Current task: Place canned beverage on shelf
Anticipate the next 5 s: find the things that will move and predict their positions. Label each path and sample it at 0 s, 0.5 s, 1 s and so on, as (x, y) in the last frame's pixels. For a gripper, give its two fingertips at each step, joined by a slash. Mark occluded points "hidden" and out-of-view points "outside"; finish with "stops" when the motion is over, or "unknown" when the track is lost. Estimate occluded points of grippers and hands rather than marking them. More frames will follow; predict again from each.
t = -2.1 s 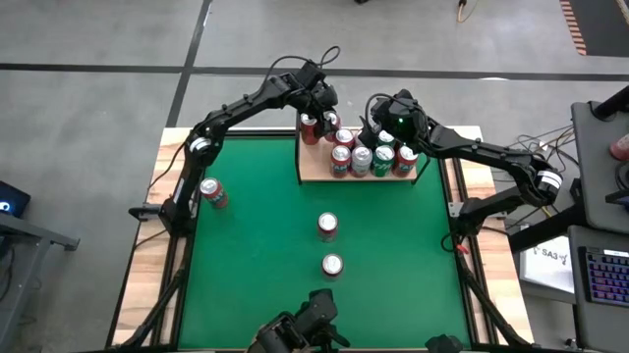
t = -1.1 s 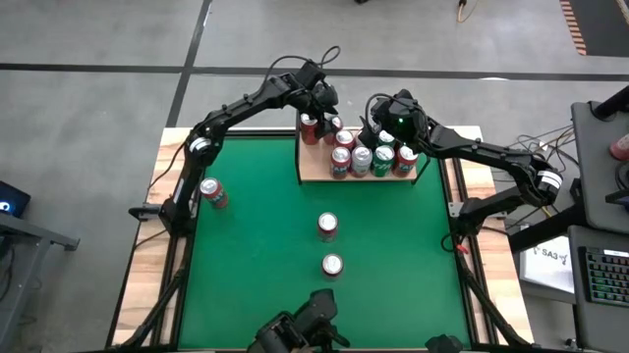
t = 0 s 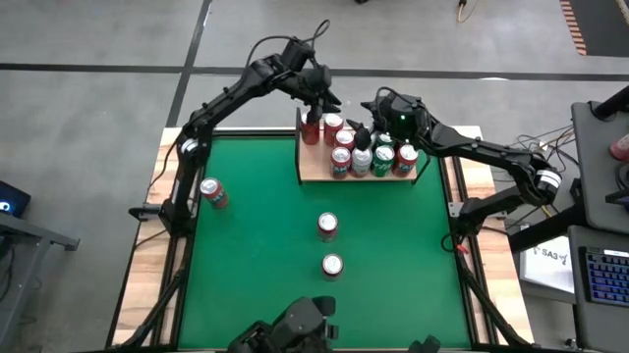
robot's left gripper: (340, 106)/(340, 112) (327, 101)/(327, 101) (315, 98)/(315, 98) (287, 98)/(287, 98) (276, 112)/(276, 112) stops
robot's right gripper: (347, 120)/(360, 105) (339, 123)/(351, 110) (333, 131)/(343, 116) (330, 126)/(340, 111) (331, 113)/(331, 113) (333, 120)/(333, 120) (335, 120)/(335, 119) (338, 119)/(338, 119) (343, 119)/(343, 119) (346, 115)/(346, 115) (346, 128)/(346, 128)

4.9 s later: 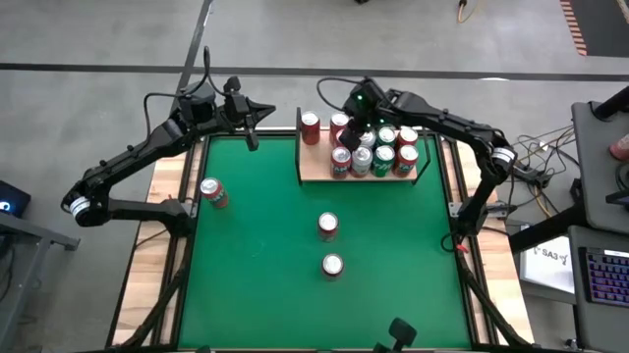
robot's right gripper: (347, 127)/(347, 127) (345, 134)/(345, 134) (344, 135)/(344, 135) (341, 136)/(341, 136) (341, 132)/(341, 132) (344, 114)/(344, 114) (349, 112)/(349, 112) (336, 112)/(336, 112) (333, 117)/(333, 117) (336, 113)/(336, 113) (346, 114)/(346, 114)

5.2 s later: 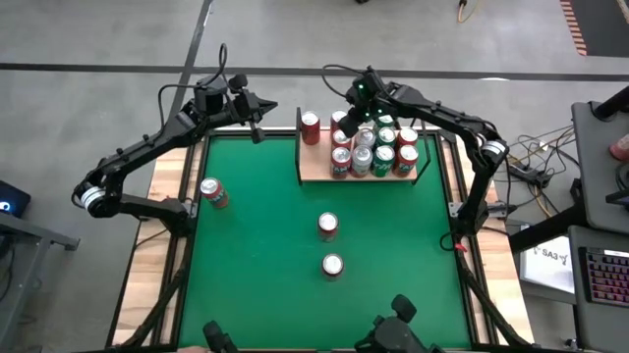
robot's left gripper: (277, 104)/(277, 104) (277, 105)/(277, 105) (277, 105)/(277, 105) (277, 105)/(277, 105) (277, 105)/(277, 105) (277, 105)/(277, 105) (277, 105)/(277, 105) (281, 113)/(281, 113) (296, 145)/(296, 145) (301, 182)/(301, 182) (301, 207)/(301, 207)
robot's right gripper: (348, 116)/(348, 116) (344, 121)/(344, 121) (336, 109)/(336, 109) (335, 111)/(335, 111) (340, 115)/(340, 115) (342, 115)/(342, 115) (344, 114)/(344, 114) (343, 109)/(343, 109) (334, 146)/(334, 146) (333, 200)/(333, 200) (340, 222)/(340, 222)

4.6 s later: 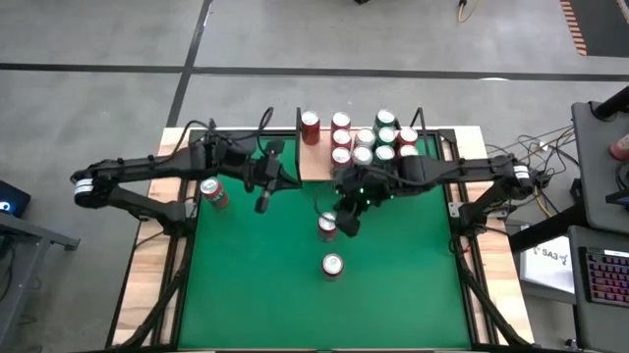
red soda can: (327, 227) (327, 227) (327, 227) (327, 227) (327, 227) (327, 227) (327, 227) (324, 227) (324, 227) (326, 229) (326, 214)
robot's left gripper: (301, 187)/(301, 187) (301, 211)/(301, 211) (298, 222)/(298, 222) (299, 224)/(299, 224) (303, 221)/(301, 230) (312, 223)/(309, 239) (317, 225)/(314, 240) (316, 224)/(314, 240) (317, 224)/(314, 240) (322, 222)/(319, 239) (316, 210)/(315, 227)
robot's right gripper: (334, 208)/(334, 208) (341, 221)/(341, 221) (338, 221)/(340, 219) (341, 232)/(349, 214) (354, 239)/(357, 222) (341, 236)/(346, 219) (331, 234)/(335, 217) (324, 233)/(328, 216) (324, 233)/(329, 216) (325, 235)/(330, 217) (325, 221)/(331, 205)

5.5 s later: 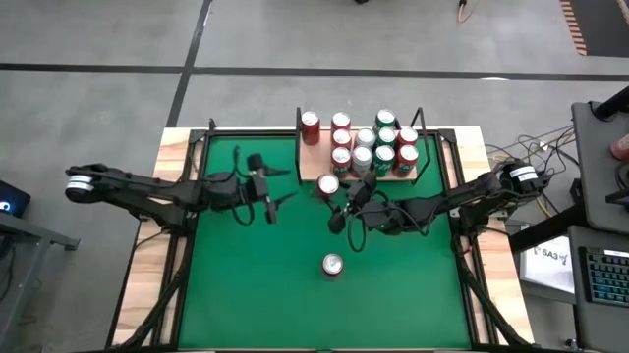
red soda can: (326, 187) (325, 183) (348, 226) (367, 241) (366, 242) (365, 242) (364, 239) (363, 236) (359, 225) (346, 214) (339, 234)
robot's left gripper: (294, 173)/(298, 192) (282, 165)/(290, 182) (290, 167)/(297, 184) (288, 173)/(295, 190) (288, 174)/(294, 191) (287, 175)/(293, 192) (290, 178)/(296, 194) (291, 176)/(297, 193) (295, 181)/(300, 199) (301, 191)/(301, 211) (295, 205)/(289, 228)
robot's right gripper: (323, 195)/(334, 182) (317, 179)/(329, 167) (315, 179)/(321, 172) (347, 204)/(347, 203) (363, 228)/(368, 217) (368, 254)/(375, 231) (369, 257)/(377, 237) (369, 251)/(377, 234) (365, 238)/(373, 222) (343, 225)/(345, 203) (332, 246)/(325, 222)

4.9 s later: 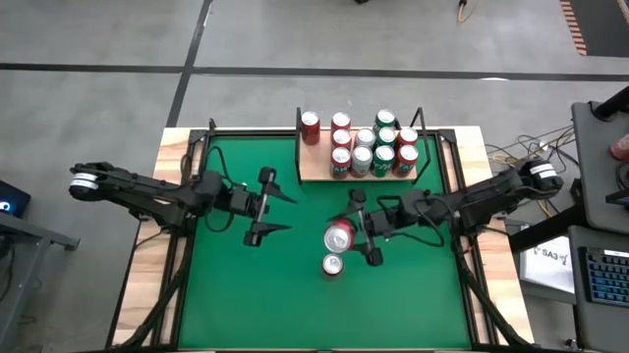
red soda can: (340, 235) (335, 227) (335, 223) (334, 223) (332, 219) (330, 215) (328, 210) (325, 200) (322, 187) (319, 179) (315, 179)
robot's left gripper: (297, 204)/(292, 227) (293, 203)/(287, 226) (313, 208)/(311, 236) (331, 216)/(329, 244) (333, 214)/(330, 245) (334, 200)/(335, 235) (333, 199)/(335, 226) (327, 183)/(336, 206) (321, 170)/(333, 190) (319, 166)/(334, 181) (311, 164)/(326, 177)
robot's right gripper: (333, 244)/(328, 220) (327, 238)/(322, 213) (327, 231)/(324, 207) (328, 234)/(325, 210) (326, 233)/(324, 209) (322, 222)/(323, 198) (321, 223)/(322, 199) (326, 211)/(331, 186) (339, 201)/(345, 177) (344, 198)/(351, 175) (344, 199)/(351, 175)

